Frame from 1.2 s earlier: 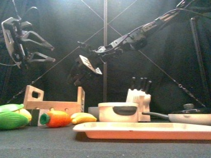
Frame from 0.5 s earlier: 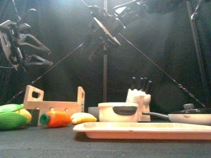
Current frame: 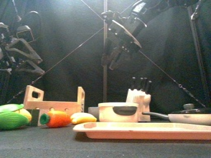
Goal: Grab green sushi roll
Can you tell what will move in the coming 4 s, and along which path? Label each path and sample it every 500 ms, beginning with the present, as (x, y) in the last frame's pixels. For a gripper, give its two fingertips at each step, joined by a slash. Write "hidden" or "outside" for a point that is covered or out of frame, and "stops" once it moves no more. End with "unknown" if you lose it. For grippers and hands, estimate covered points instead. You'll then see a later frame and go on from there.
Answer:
left gripper: (41, 61)/(44, 73) (38, 69)/(41, 79) (36, 76)/(38, 85) (38, 92)/(36, 94) (31, 103)/(37, 104) (26, 107)/(37, 107) (20, 110)/(34, 109) (16, 114)/(31, 113) (16, 114)/(32, 113)
right gripper: (104, 65)/(111, 69) (116, 72)/(124, 76) (129, 79)/(137, 82) (140, 84)/(148, 88) (147, 89)/(153, 93) (148, 91)/(155, 95) (149, 93)/(156, 97) (150, 94)/(157, 98) (150, 96)/(157, 100)

